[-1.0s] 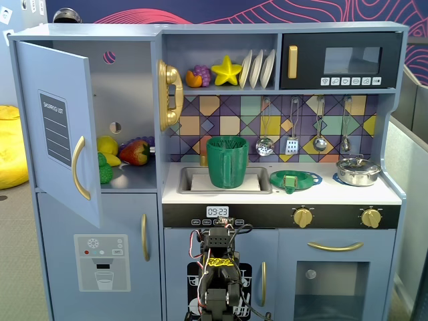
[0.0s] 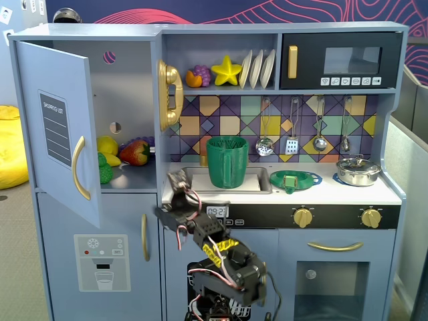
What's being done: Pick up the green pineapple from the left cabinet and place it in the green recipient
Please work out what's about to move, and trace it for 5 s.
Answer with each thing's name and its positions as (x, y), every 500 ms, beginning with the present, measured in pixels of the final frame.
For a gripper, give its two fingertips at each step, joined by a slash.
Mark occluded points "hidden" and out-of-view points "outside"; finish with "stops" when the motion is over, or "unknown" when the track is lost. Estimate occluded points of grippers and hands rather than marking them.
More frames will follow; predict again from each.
green toy pineapple: (102, 170) (102, 170) (102, 170) (102, 169) (103, 166) (105, 162) (116, 159) (156, 154) hidden hidden hidden
gripper: (161, 195)/(161, 195) (136, 171)/(117, 178) (125, 162)/(106, 169) (120, 161)/(103, 168) (116, 158)/(99, 164) (111, 154)/(106, 156) (116, 143)/(111, 147) (174, 148)/(169, 150) (222, 125)/(216, 125) (241, 114)/(235, 114) (242, 117)/(223, 115)

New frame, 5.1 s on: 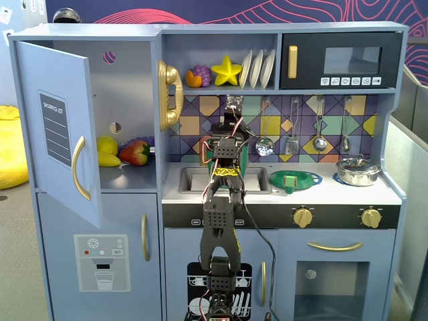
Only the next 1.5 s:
gripper: (242, 113)/(223, 111) (234, 163)/(216, 164) (234, 268)/(221, 267) (233, 285)/(220, 283)

